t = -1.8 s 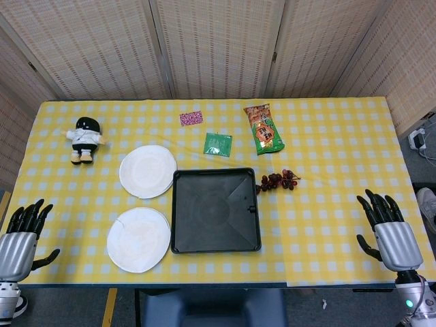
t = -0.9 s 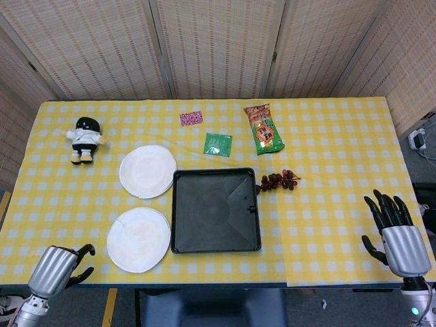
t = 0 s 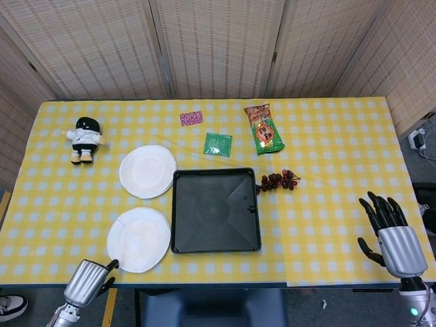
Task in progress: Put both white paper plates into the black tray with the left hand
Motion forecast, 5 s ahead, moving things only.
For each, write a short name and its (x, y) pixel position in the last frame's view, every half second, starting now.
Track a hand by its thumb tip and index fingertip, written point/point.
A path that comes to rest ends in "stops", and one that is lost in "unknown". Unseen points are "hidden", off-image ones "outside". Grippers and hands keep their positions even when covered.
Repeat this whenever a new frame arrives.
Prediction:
white paper plate: (139, 240) (139, 240) (139, 240) (140, 238) (122, 227) (116, 214) (150, 212) (188, 212) (205, 210) (215, 210) (219, 212)
left robot hand: (114, 279)/(117, 266) (121, 275)/(123, 263) (124, 271)/(127, 260) (125, 267)/(127, 260) (109, 255)/(109, 249) (103, 244)/(102, 239) (135, 239)/(136, 233) (169, 235)/(173, 229) (185, 231)/(191, 226) (195, 229)/(202, 225) (198, 235)/(210, 220)
right robot hand: (359, 238)/(360, 199) (359, 238)/(359, 198) (358, 240)/(357, 200) (357, 240)/(355, 201) (354, 242)/(352, 202) (351, 243)/(349, 204) (353, 243)/(351, 203) (357, 242)/(357, 202) (367, 244)/(369, 204) (377, 246)/(380, 205) (381, 246)/(385, 205)

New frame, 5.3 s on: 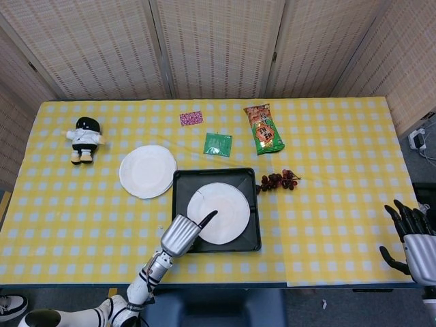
left robot hand: (196, 241)/(217, 212) (175, 232)/(189, 202) (136, 206)/(141, 189) (122, 196)/(128, 179) (125, 201)/(130, 185) (132, 200)/(137, 184) (135, 197)/(139, 182) (139, 193)/(141, 182) (142, 193)/(144, 183) (143, 192)/(144, 183) (145, 190)/(147, 183)
right robot hand: (381, 247)/(385, 206) (377, 249)/(381, 207) (369, 249)/(371, 208) (362, 250)/(363, 209) (362, 250)/(362, 209) (363, 251)/(363, 210) (366, 250)/(367, 209) (369, 248)/(371, 208) stops

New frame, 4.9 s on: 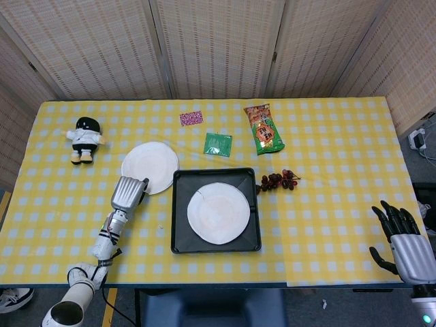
white paper plate: (150, 168) (150, 168) (146, 168) (144, 174) (156, 178) (183, 198) (200, 197) (215, 200) (221, 201) (223, 205) (224, 209)
left robot hand: (145, 191)/(147, 183) (146, 189)/(148, 183) (145, 187)/(146, 181) (144, 185)/(144, 181) (149, 192)/(149, 188) (174, 219)/(177, 213) (192, 218)/(196, 211) (207, 219)/(213, 212) (214, 222)/(220, 214) (215, 230)/(227, 216) (213, 241)/(234, 218)
right robot hand: (371, 247)/(373, 207) (370, 247)/(372, 207) (367, 250)/(367, 209) (358, 252)/(356, 212) (356, 254)/(354, 215) (354, 257)/(352, 216) (358, 259)/(356, 218) (363, 258)/(363, 216) (369, 259)/(371, 217) (372, 259)/(376, 217) (372, 260)/(375, 218)

